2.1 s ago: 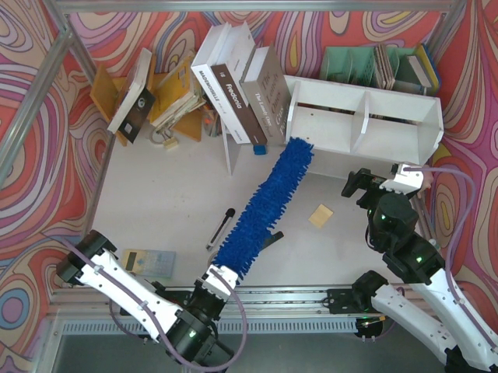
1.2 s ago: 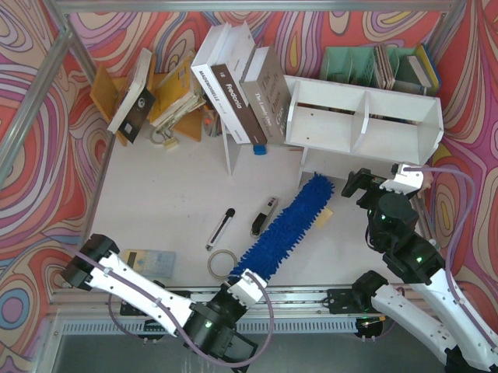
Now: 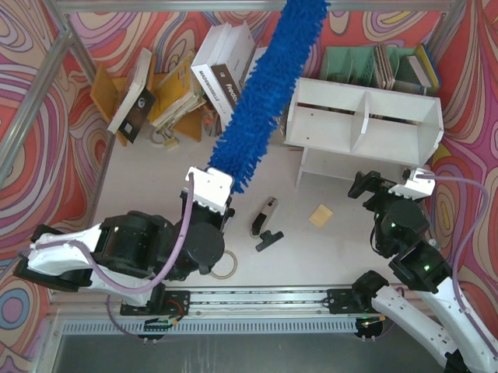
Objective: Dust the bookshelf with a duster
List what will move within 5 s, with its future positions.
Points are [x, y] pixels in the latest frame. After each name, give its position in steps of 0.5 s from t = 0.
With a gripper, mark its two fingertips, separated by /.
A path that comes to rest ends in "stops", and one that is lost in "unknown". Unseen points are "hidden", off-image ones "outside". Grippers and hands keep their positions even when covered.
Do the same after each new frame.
blue microfiber duster: [264, 96] [185, 84] [157, 99] [165, 132] [187, 162] [197, 189] [196, 194] [199, 195] [205, 205] [201, 193] [199, 179]
robot's left gripper: [219, 190]/[229, 195] [173, 161]/[184, 164] [145, 178]/[155, 179] [151, 206]/[161, 206] [171, 226]/[180, 228] [181, 246]/[189, 247] [180, 243]/[188, 245] [179, 239]/[187, 241] [192, 256]/[200, 258] [182, 234]/[190, 235] [181, 234]/[189, 236]

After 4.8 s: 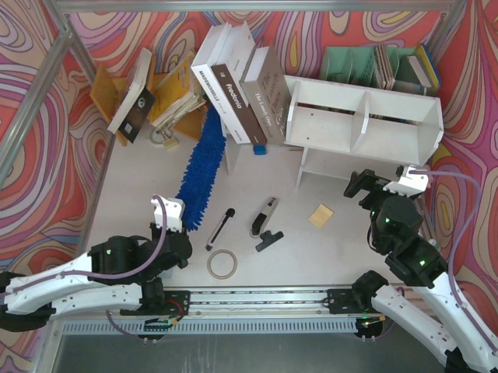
blue microfiber duster: [198, 180] [201, 177] [211, 187] [210, 186] [207, 185] [209, 198] [197, 181] [188, 167] [171, 151] [158, 117] [204, 84]
robot's left gripper: [181, 235]/[189, 237] [183, 227]/[191, 228] [196, 233]/[203, 235] [199, 238]/[207, 240] [191, 221]/[199, 223] [199, 243]/[206, 244] [187, 234]/[195, 234] [176, 223]/[184, 224] [159, 215]/[167, 216] [148, 191]/[157, 192] [172, 152]/[181, 156]
robot's right gripper: [356, 173]/[385, 181] [354, 173]/[383, 181] [354, 173]/[383, 181] [354, 173]/[383, 181] [354, 173]/[383, 181] [354, 173]/[383, 181] [356, 173]/[385, 181] [356, 173]/[384, 181] [355, 173]/[384, 181] [356, 171]/[384, 180] [364, 159]/[391, 168]

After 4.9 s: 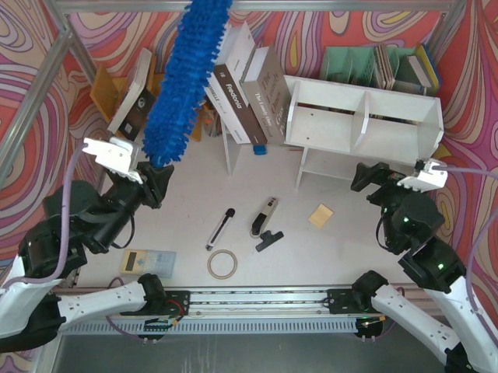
blue microfiber duster: [182, 87] [259, 78] [319, 108] [378, 138] [388, 142] [384, 141] [384, 152] [373, 174] [347, 204] [330, 227] [321, 235]
robot's left gripper: [165, 162]/[175, 165] [218, 150]/[227, 157] [282, 166]/[289, 174] [307, 196]/[314, 205] [304, 202]/[311, 211] [298, 204]/[305, 212] [255, 183]/[288, 209] [199, 171]/[235, 188] [195, 175]/[231, 191] [187, 178]/[223, 192] [188, 182]/[224, 195]
robot's right gripper: [361, 164]/[389, 173] [365, 145]/[388, 151] [385, 146]/[395, 138] [369, 131]/[379, 129] [373, 126]/[377, 127] [367, 128]/[368, 129] [374, 136]/[375, 138] [357, 161]/[358, 164] [337, 190]/[338, 195] [327, 214]/[328, 219] [319, 224]/[319, 229]

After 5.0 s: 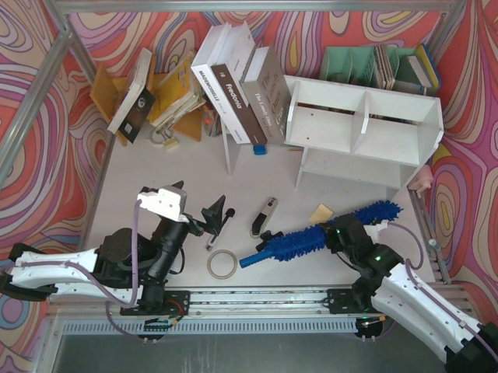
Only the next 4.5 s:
blue microfiber duster: [321, 235] [312, 235] [307, 229] [311, 234] [314, 239] stops
robot's left gripper: [188, 182]/[224, 195] [186, 181]/[221, 193] [183, 181]/[219, 191] [190, 180]/[225, 185] [179, 181]/[212, 180] [147, 192]/[176, 183] [133, 205]/[159, 196] [135, 196]/[160, 187] [138, 193]/[163, 185] [139, 193]/[163, 185]
robot's right gripper: [318, 225]/[319, 229] [311, 222]/[313, 231] [312, 213]/[315, 231] [321, 200]/[327, 223] [310, 189]/[332, 201] [313, 190]/[340, 191] [322, 189]/[349, 191] [323, 187]/[350, 188] [324, 181]/[350, 180] [322, 181]/[347, 180]

